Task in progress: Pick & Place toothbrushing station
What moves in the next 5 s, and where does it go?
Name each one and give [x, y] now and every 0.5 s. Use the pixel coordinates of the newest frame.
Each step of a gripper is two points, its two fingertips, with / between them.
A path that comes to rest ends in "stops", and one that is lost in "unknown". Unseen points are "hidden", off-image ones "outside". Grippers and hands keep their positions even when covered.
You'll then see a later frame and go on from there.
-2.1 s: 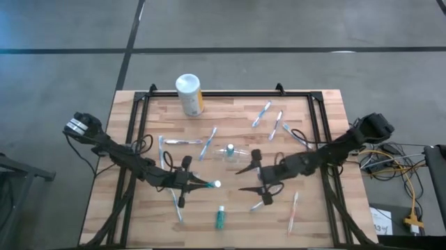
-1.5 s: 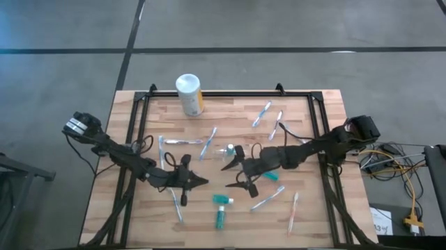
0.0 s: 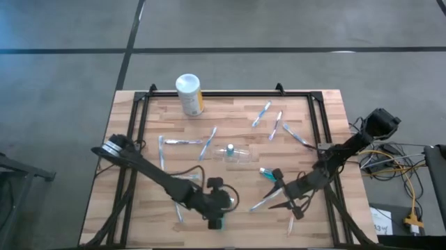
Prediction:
small teal mouthwash bottle: [223, 199] hidden [223, 199] [223, 199] [224, 198] [225, 196] [227, 195] [229, 195] [230, 194] stops
robot's left gripper: [230, 201]/[230, 210] [226, 199]/[225, 208] [222, 194]/[221, 202] [222, 193]/[220, 201] [220, 194]/[220, 197] [222, 193]/[222, 196] [224, 193]/[224, 196] [226, 192]/[226, 195] [227, 192]/[227, 195] [231, 191]/[231, 194] [236, 191]/[236, 194]
robot's right gripper: [268, 208]/[264, 199] [265, 210]/[260, 201] [265, 210]/[260, 201] [265, 210]/[260, 201] [265, 210]/[260, 201] [265, 210]/[260, 201] [265, 210]/[260, 201] [265, 210]/[260, 201] [265, 210]/[260, 201] [263, 208]/[259, 198] [257, 201]/[254, 186]

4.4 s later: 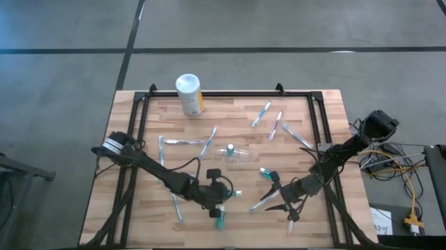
small teal mouthwash bottle: [231, 194] [232, 193] [234, 193] [236, 193] [237, 192] [238, 190] [239, 179] [238, 165] hidden hidden hidden
robot's left gripper: [231, 191]/[231, 195] [236, 191]/[236, 194] [237, 191]/[237, 194] [237, 190]/[237, 194] [236, 190]/[236, 194] [236, 189]/[236, 196] [221, 185]/[221, 196] [208, 188]/[208, 189] stops
robot's right gripper: [265, 210]/[260, 201] [258, 202]/[256, 188] [249, 199]/[247, 181] [242, 200]/[240, 188] [241, 195]/[240, 191] [241, 193]/[240, 189] [244, 178]/[244, 174] [238, 162]/[237, 158] [230, 153]/[230, 149] stops

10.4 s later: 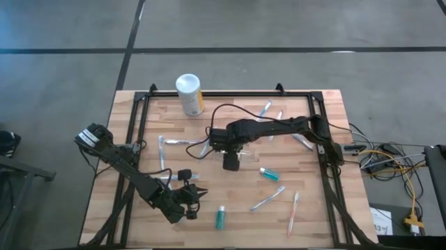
robot's left gripper: [207, 190]/[207, 191] [208, 190]/[208, 192] [210, 192]/[210, 193] [214, 188]/[214, 189] [220, 175]/[220, 176] [234, 152]/[234, 153] [237, 142]/[237, 142] [238, 141]/[238, 141] [238, 140]/[238, 141] [239, 143]/[239, 143] [237, 146]/[237, 146]
robot's right gripper: [228, 156]/[228, 149] [224, 155]/[223, 147] [258, 170]/[256, 164] [271, 173]/[270, 171] [274, 173]/[273, 171] [276, 168]/[276, 166] [270, 170]/[270, 169] [259, 171]/[259, 169] [250, 169]/[250, 167] [249, 166]/[249, 165] [251, 164]/[251, 163]

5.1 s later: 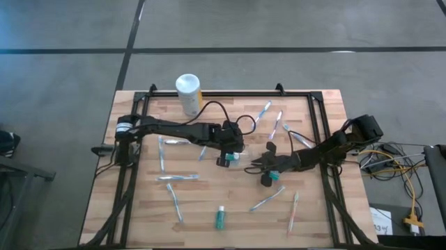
small teal mouthwash bottle: [231, 158] [228, 163] [225, 167] [227, 163] [226, 163] [224, 165] [223, 167] [222, 171] stops
clear plastic holder: [233, 156] [229, 160] [226, 163] [226, 160] [226, 160] [224, 163] [223, 165] [222, 168] stops
robot's left gripper: [235, 147]/[235, 147] [231, 152]/[231, 153] [229, 156]/[228, 156] [231, 148]/[231, 148] [229, 149]/[229, 149] [227, 151]/[227, 151] [225, 154]/[224, 154] [222, 160]/[222, 160] [223, 159]/[223, 159] [222, 211]/[222, 211] [216, 195]/[216, 195]
robot's right gripper: [251, 163]/[251, 161] [251, 159]/[251, 158] [250, 159]/[251, 158] [246, 167]/[246, 165] [248, 162]/[248, 160] [241, 171]/[241, 169] [238, 167]/[238, 166] [237, 165]/[238, 163] [236, 163]/[236, 161] [245, 148]/[245, 147] [244, 146]/[244, 144]

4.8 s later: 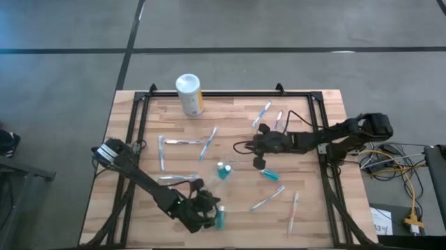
small teal mouthwash bottle: [224, 172] [223, 169] [220, 162] [218, 162] [218, 162] [219, 162] [222, 161] stops
small teal mouthwash bottle: [221, 169] [220, 166] [218, 158] [217, 158] [217, 158] [218, 157] [222, 156] stops
clear plastic holder: [222, 171] [220, 169] [216, 165] [215, 162] [216, 162] [217, 162] [221, 161] stops
robot's left gripper: [220, 200]/[220, 200] [211, 188]/[211, 189] [204, 177]/[204, 177] [203, 176]/[203, 176] [192, 174]/[192, 174] [195, 160]/[195, 160] [201, 156]/[201, 156] [200, 153]/[200, 154] [197, 157]/[197, 157] [196, 159]/[196, 159] [198, 160]/[198, 161]
robot's right gripper: [244, 146]/[245, 145] [242, 149]/[243, 148] [238, 154]/[238, 153] [238, 160]/[238, 158] [242, 156]/[242, 155] [241, 155]/[241, 153] [242, 156]/[242, 155] [248, 148]/[248, 146] [243, 141]/[243, 141] [228, 149]/[228, 149] [226, 147]/[226, 147]

